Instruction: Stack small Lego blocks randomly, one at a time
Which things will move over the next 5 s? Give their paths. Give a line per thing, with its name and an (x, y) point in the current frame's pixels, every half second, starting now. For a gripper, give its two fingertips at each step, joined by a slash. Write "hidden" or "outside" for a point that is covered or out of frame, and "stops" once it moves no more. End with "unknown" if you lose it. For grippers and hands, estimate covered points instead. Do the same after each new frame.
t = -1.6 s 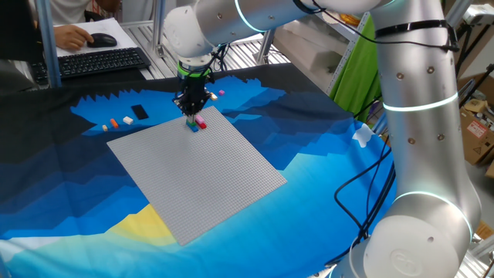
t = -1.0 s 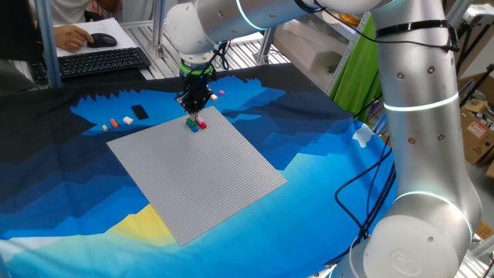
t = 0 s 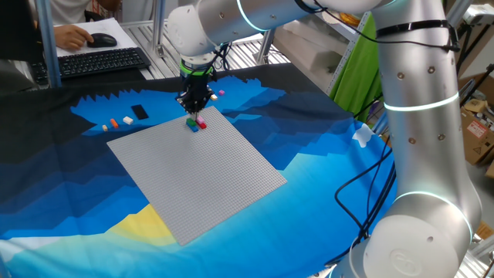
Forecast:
gripper: (194, 117)/(194, 117) (194, 117)/(194, 117) (195, 121)/(195, 121) (193, 117)/(194, 117) (188, 117)/(197, 113) (189, 111)/(194, 109) (190, 105)/(200, 101) (192, 94)/(202, 91) (198, 90)/(207, 86) (204, 92)/(213, 88) (204, 93)/(213, 89)

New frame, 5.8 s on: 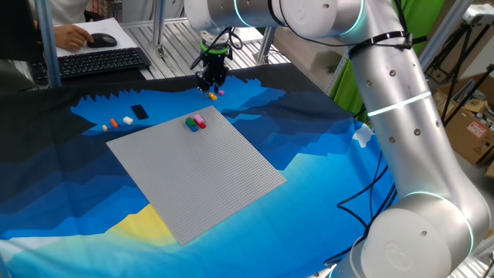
yellow Lego brick: (213, 97) (213, 97) (211, 96) (208, 98) (205, 100) (201, 106) (198, 111) (199, 115) stops
gripper: (206, 95)/(215, 91) (207, 96)/(214, 93) (209, 95)/(212, 94) (204, 93)/(207, 92) (203, 102)/(206, 101) (195, 104)/(199, 103) (198, 113)/(201, 112) stops

